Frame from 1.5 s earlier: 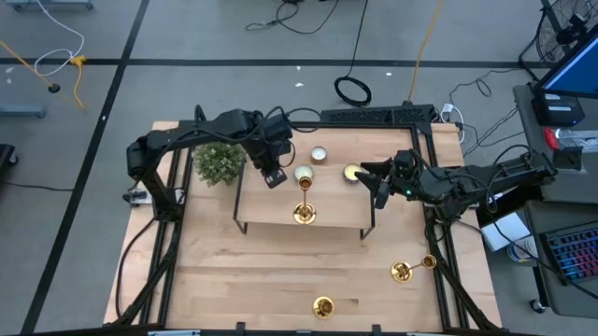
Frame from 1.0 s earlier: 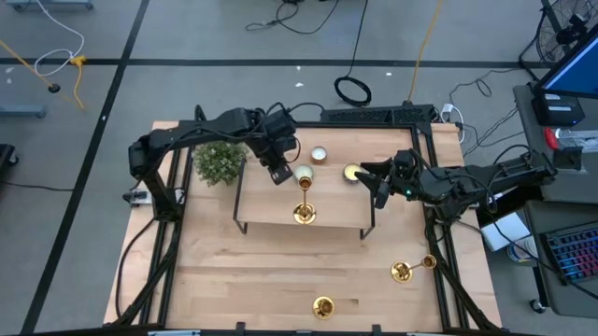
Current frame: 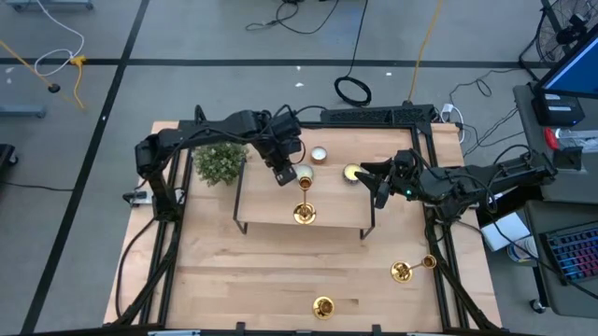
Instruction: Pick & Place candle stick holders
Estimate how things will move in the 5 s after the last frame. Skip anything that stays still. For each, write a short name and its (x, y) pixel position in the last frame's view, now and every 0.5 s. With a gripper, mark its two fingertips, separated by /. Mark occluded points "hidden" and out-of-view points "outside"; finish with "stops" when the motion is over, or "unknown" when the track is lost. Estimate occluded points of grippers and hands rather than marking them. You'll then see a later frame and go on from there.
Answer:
robot's left gripper: (289, 175)/(289, 175) (291, 174)/(291, 174) (292, 174)/(292, 174) (275, 161)/(275, 161) (260, 156)/(260, 157) (266, 199)/(266, 200) (277, 229)/(277, 229) (261, 241)/(261, 241) stops
robot's right gripper: (355, 172)/(360, 165) (355, 172)/(360, 165) (355, 172)/(360, 165) (355, 172)/(360, 165) (356, 184)/(357, 174) (383, 170)/(385, 162) (403, 178)/(405, 173) (408, 194)/(410, 189) (405, 199)/(407, 195) (406, 192)/(405, 192) (424, 230)/(424, 229)

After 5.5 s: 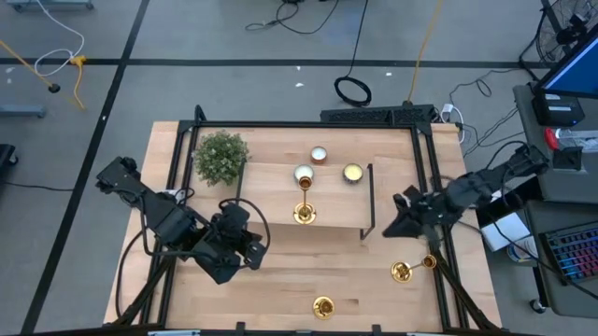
robot's right gripper: (384, 235)/(384, 235) (381, 220)/(381, 220) (394, 221)/(394, 221) (407, 231)/(407, 231) (419, 244)/(420, 244) (417, 255)/(421, 253) (410, 264)/(418, 260) (407, 268)/(415, 265) (409, 274)/(416, 270) (410, 275)/(417, 271) (394, 263)/(400, 259)

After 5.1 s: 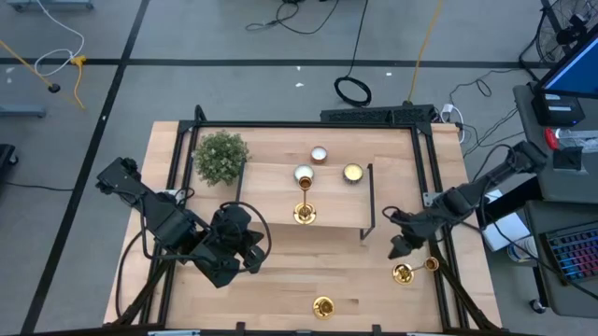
robot's right gripper: (389, 258)/(395, 255) (373, 227)/(376, 224) (388, 197)/(384, 195) (429, 221)/(411, 217) (450, 257)/(429, 248) (494, 300)/(472, 292) (486, 310)/(471, 302) (468, 288)/(461, 282) (459, 276)/(455, 272) (452, 272)/(449, 269) (443, 271)/(440, 268)

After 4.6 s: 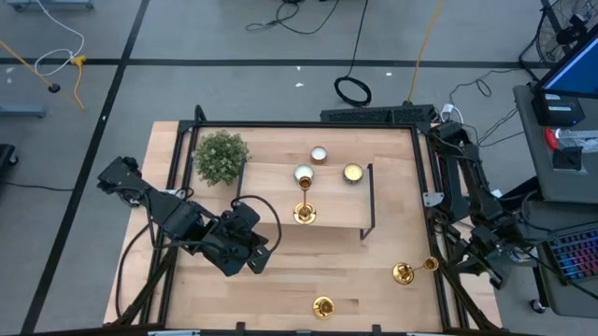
tall gold candlestick holder: (414, 270) (414, 270) (414, 270) (414, 270) (414, 270) (414, 270) (414, 270) (414, 271) (413, 272) (408, 267) (405, 255)
robot's right gripper: (450, 272)/(447, 269) (442, 270)/(439, 267) (437, 269)/(435, 266) (432, 268)/(430, 265) (429, 269)/(427, 266) (421, 269)/(418, 264) (421, 272)/(414, 262) (415, 275)/(410, 269) (411, 272)/(411, 271) (404, 262)/(404, 261) (402, 251)/(401, 250)

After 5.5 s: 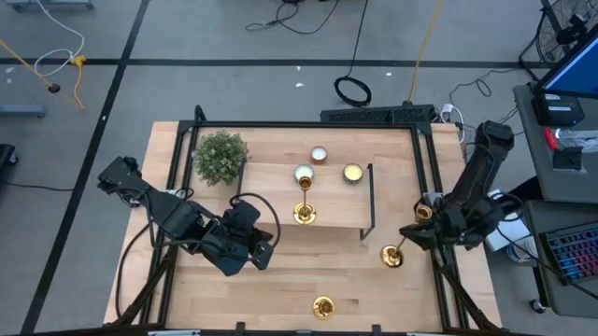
tall gold candlestick holder: (404, 240) (398, 224) (374, 217) (356, 208) (351, 200) (355, 199) (358, 200) (359, 202) (359, 205) stops
robot's left gripper: (273, 236)/(273, 236) (272, 237)/(272, 238) (268, 236)/(268, 236) (256, 225)/(256, 226) stops
robot's right gripper: (401, 232)/(401, 231) (392, 216)/(392, 215) (368, 208)/(368, 207) (348, 196)/(349, 195) (343, 189)/(343, 188) (348, 188)/(349, 187) (351, 191)/(352, 190) (351, 194)/(351, 194) (350, 197)/(350, 196) stops

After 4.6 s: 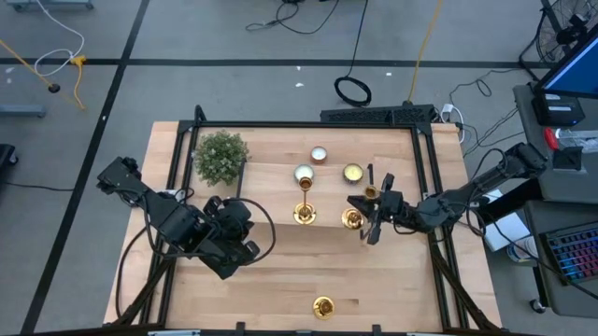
robot's right gripper: (347, 199)/(348, 197) (347, 199)/(348, 197) (347, 201)/(348, 195) (347, 202)/(349, 194) (346, 197)/(348, 191) (345, 192)/(348, 186) (345, 195)/(348, 189) (346, 201)/(349, 193) (353, 199)/(357, 187) (366, 215)/(368, 200) (388, 246)/(383, 231)

